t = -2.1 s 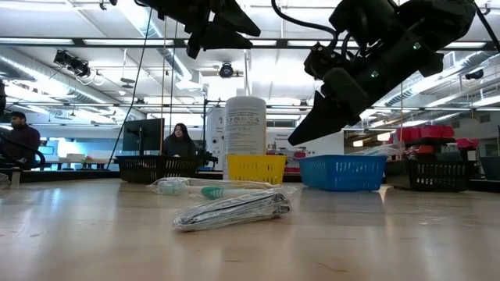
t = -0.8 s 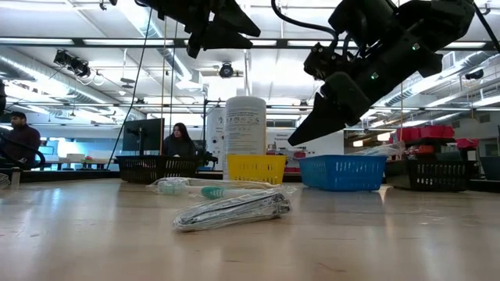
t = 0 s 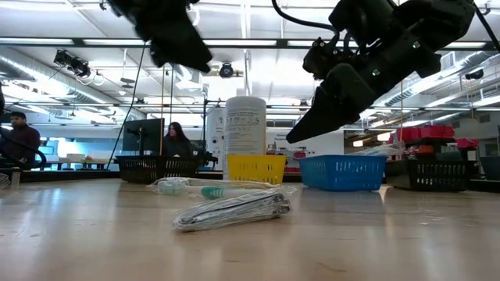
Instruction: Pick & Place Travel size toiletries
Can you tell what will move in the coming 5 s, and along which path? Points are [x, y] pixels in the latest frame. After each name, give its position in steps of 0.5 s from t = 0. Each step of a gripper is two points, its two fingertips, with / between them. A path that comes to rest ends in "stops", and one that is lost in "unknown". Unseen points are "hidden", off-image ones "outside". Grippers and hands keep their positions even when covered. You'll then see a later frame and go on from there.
wrapped green toothbrush: [219, 188] [219, 188] [219, 188] [219, 188] [219, 188] [219, 188] [219, 188] [219, 188] [215, 188] [252, 157] [300, 119]
robot's left gripper: [211, 71]/[213, 60] [185, 87]/[187, 77] [187, 86]/[190, 78] [189, 85]/[193, 78] [188, 85]/[193, 76] [190, 83]/[193, 75] [202, 71]/[203, 63] [211, 61]/[212, 52] stops
robot's right gripper: [288, 139]/[289, 140] [292, 137]/[291, 140] [297, 103]/[297, 102] [311, 68]/[307, 73] [269, 78]/[267, 83] [269, 77]/[268, 83] [270, 74]/[269, 81] [257, 115]/[259, 128] [229, 185]/[236, 185] [235, 203]/[239, 202] [280, 133]/[280, 134]

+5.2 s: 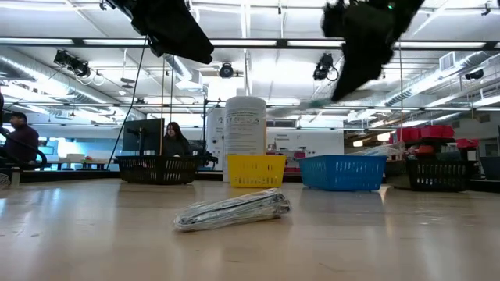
wrapped green toothbrush: [319, 104] [370, 135] [359, 154] stops
robot's left gripper: [211, 61]/[212, 52] [211, 61]/[212, 52] [211, 61]/[212, 52] [211, 61]/[212, 52] [215, 55]/[217, 45] [224, 44]/[227, 30] [222, 49]/[226, 33] [220, 52]/[223, 38] [220, 52]/[222, 39] [228, 41]/[232, 25] [255, 70]/[264, 61]
robot's right gripper: [331, 102]/[331, 102] [368, 134]/[368, 134] [353, 145]/[354, 145] [331, 115]/[330, 120] [300, 56]/[293, 65] [306, 107]/[297, 116] outside outside outside [493, 143]/[493, 151] [281, 53]/[284, 59]

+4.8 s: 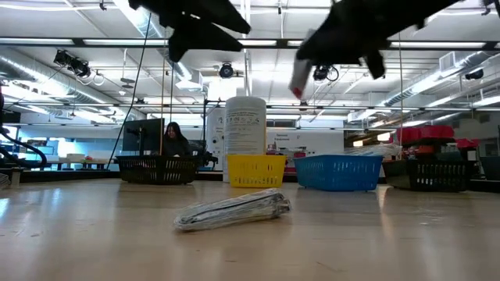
small red and white toothpaste tube: [303, 66] [281, 70] [276, 68] [271, 78] [257, 89] [211, 107] [179, 128] [185, 162] [193, 177] stops
robot's left gripper: [239, 48]/[247, 32] [262, 83]/[273, 76] [269, 88]/[278, 82] [272, 88]/[274, 88] [261, 103]/[261, 103] [220, 109]/[220, 109] [161, 138]/[161, 139] [154, 137]/[153, 141] [178, 133]/[179, 138] [197, 130]/[199, 131] [193, 165]/[194, 167]
robot's right gripper: [300, 58]/[303, 63] [276, 60]/[280, 66] [273, 54]/[276, 60] [272, 64]/[276, 71] [271, 77]/[278, 87] [294, 112]/[302, 121] [291, 111]/[298, 119] [291, 112]/[298, 119] [291, 112]/[298, 119] [291, 115]/[297, 120] [290, 120]/[297, 124]

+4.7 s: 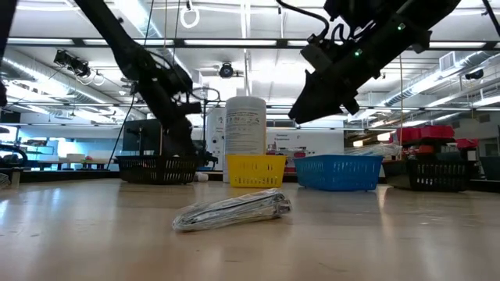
wrapped metal nail clipper: [233, 211] [233, 211] [233, 211] [233, 211] [233, 211] [233, 211] [233, 211] [233, 211] [233, 211] [233, 211] [268, 225]
small red and white toothpaste tube: [193, 177] [193, 177] [193, 177] [193, 177] hidden [169, 138] hidden hidden hidden hidden hidden
robot's left gripper: [194, 152]/[196, 154] [194, 161]/[194, 162] [189, 174]/[189, 174] [189, 174]/[189, 174] [189, 163]/[189, 163] [175, 136]/[175, 136] [158, 145]/[158, 145] [167, 139]/[167, 138] [213, 110]/[216, 104] [248, 92]/[256, 77] [246, 229]/[263, 237]
robot's right gripper: [290, 117]/[297, 121] [290, 120]/[297, 124] [299, 133]/[306, 136] [295, 129]/[303, 133] [295, 129]/[303, 133] [295, 129]/[303, 133] [295, 129]/[302, 134] [296, 131]/[303, 135] [291, 122]/[292, 126] [294, 109]/[293, 118] [312, 127]/[308, 137]

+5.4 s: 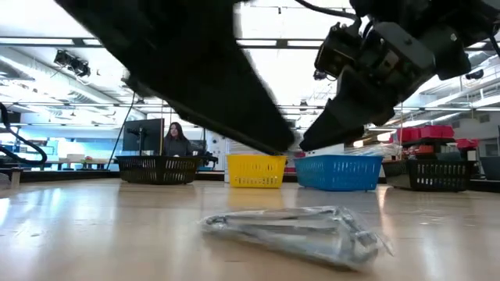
wrapped metal nail clipper: [297, 236] [297, 236] [322, 237] [280, 158] [248, 98] [254, 113] [258, 124] [259, 151] [257, 176] [257, 180] [257, 180]
robot's left gripper: [274, 160]/[284, 160] [266, 190]/[251, 200] [250, 247]/[233, 267] [239, 199]/[237, 202] [235, 99]/[237, 100] [250, 114]/[252, 114] [253, 123]/[255, 123] [253, 148]/[255, 148] [245, 150]/[250, 151] [170, 93]/[175, 89] outside
robot's right gripper: [307, 138]/[303, 147] [298, 136]/[295, 145] [295, 131]/[292, 141] [319, 159]/[315, 165] [352, 174]/[347, 181] [353, 174]/[347, 180] [348, 169]/[341, 175] [336, 155]/[328, 162] [333, 152]/[324, 157] [284, 113]/[282, 119] [269, 47]/[262, 64]

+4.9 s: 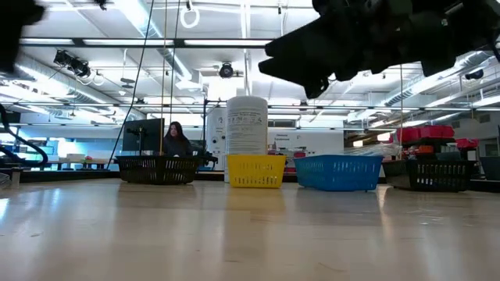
wrapped red toothbrush: hidden hidden hidden hidden [131, 76] [258, 33] [262, 20] [286, 34] [310, 47] [331, 64] [327, 105]
robot's left gripper: [23, 71]/[26, 58] outside outside outside [171, 74]/[172, 73] [293, 13]/[296, 11] [302, 7]/[305, 5] [303, 2]/outside [286, 27]/[294, 20] [274, 41]/[287, 32] [275, 40]/[288, 30]
robot's right gripper: [268, 53]/[262, 69] [281, 44]/[267, 66] [274, 51]/[262, 71] [273, 46]/[261, 67] [273, 46]/[261, 68] [264, 19]/[255, 44] [258, 26]/[260, 38] [263, 18]/[263, 20] [276, 44]/[277, 45] [329, 63]/[330, 63] [337, 120]/[338, 120]

